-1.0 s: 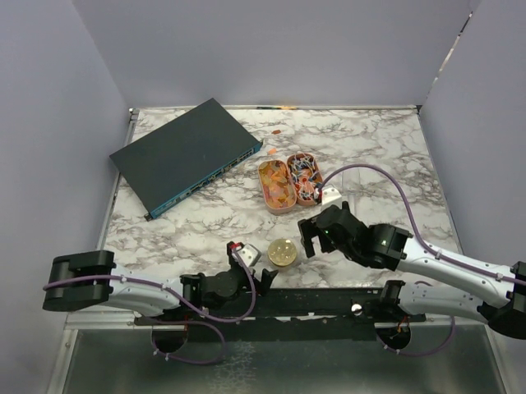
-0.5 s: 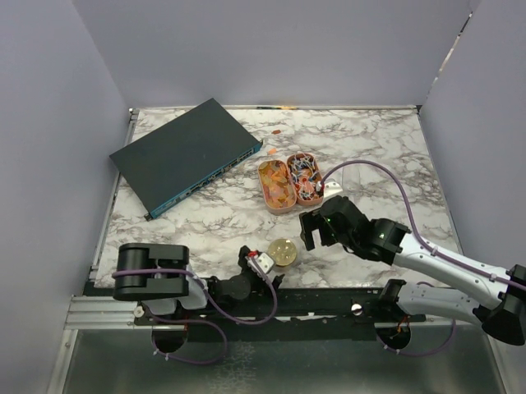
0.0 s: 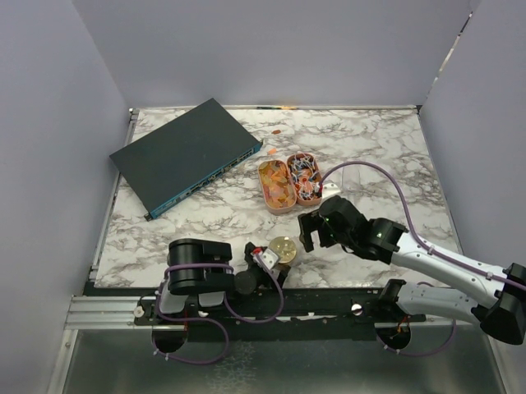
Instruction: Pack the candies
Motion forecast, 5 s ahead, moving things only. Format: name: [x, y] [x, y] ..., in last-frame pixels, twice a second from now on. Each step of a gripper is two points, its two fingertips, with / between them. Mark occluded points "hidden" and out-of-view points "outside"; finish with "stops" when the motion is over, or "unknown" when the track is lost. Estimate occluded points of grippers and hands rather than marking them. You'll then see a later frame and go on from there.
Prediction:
robot's left gripper: [267, 249]/[289, 268] [272, 247]/[291, 264] [277, 242]/[294, 259] stops
robot's right gripper: [301, 237]/[327, 226] [295, 236]/[314, 228] [290, 235]/[298, 231] [290, 233]/[294, 232] [294, 237]/[296, 236] [301, 261]/[303, 260] [295, 231]/[300, 229] [287, 228]/[292, 225] [285, 232]/[289, 230] [295, 240]/[297, 239] [302, 254]/[306, 253]

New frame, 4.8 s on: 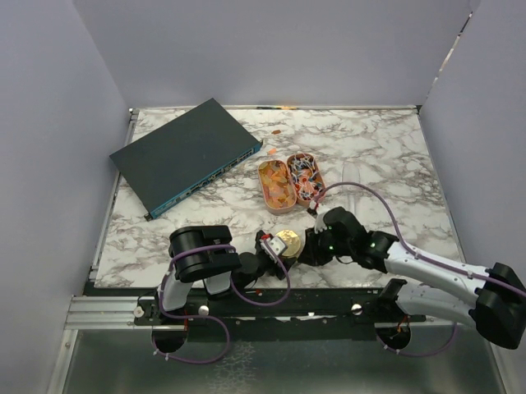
robot's left gripper: [278, 241]/[295, 258] [278, 241]/[295, 258] [278, 241]/[295, 258] [278, 241]/[295, 259] [280, 242]/[295, 261] [282, 242]/[298, 261] [281, 239]/[297, 257] [279, 235]/[298, 255] [272, 236]/[293, 256] [263, 236]/[285, 255] [261, 209]/[289, 224]
robot's right gripper: [299, 258]/[301, 257] [294, 232]/[298, 231] [288, 229]/[291, 227] [284, 231]/[288, 229] [292, 236]/[293, 235] [302, 253]/[303, 252] [309, 252]/[312, 251] [306, 233]/[314, 231] [306, 224]/[315, 221] [303, 216]/[324, 209] [307, 198]/[336, 191]

